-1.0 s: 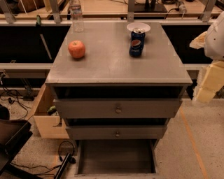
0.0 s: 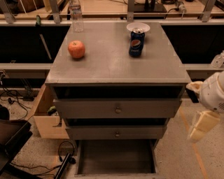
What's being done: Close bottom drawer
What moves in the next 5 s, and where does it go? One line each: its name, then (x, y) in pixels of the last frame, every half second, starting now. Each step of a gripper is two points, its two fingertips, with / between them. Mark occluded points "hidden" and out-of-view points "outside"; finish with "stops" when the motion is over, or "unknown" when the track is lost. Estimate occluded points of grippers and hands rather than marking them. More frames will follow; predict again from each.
white robot gripper with yellow fingers: (187, 86)/(191, 140) (185, 116)/(187, 169) (184, 126)/(185, 178) (174, 133)/(174, 178) (163, 146)/(164, 178) (157, 158)/(158, 178) (159, 163)/(159, 178) (159, 158)/(160, 178) (159, 159)/(159, 178) (153, 171)/(154, 178) outside

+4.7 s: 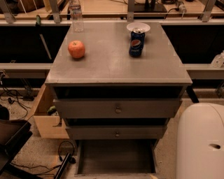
gray wooden drawer with round knob: (117, 158) (117, 158) (117, 158) (117, 158) (117, 158) (117, 158) (117, 156) (116, 152) (116, 151) (116, 149) (116, 145)
white robot gripper with yellow fingers: (151, 175)/(153, 178) outside outside outside outside outside (125, 177)/(123, 178) (122, 173)/(121, 176) (121, 171)/(120, 175) (120, 167)/(119, 171) (121, 165)/(120, 169)

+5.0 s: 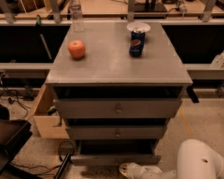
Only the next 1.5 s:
gray wooden drawer with round knob: (116, 145) (116, 143) (116, 140) (116, 138)
white robot gripper with yellow fingers: (121, 165)/(120, 169) (122, 161)/(121, 164) (123, 156)/(122, 160) (124, 154)/(123, 157)

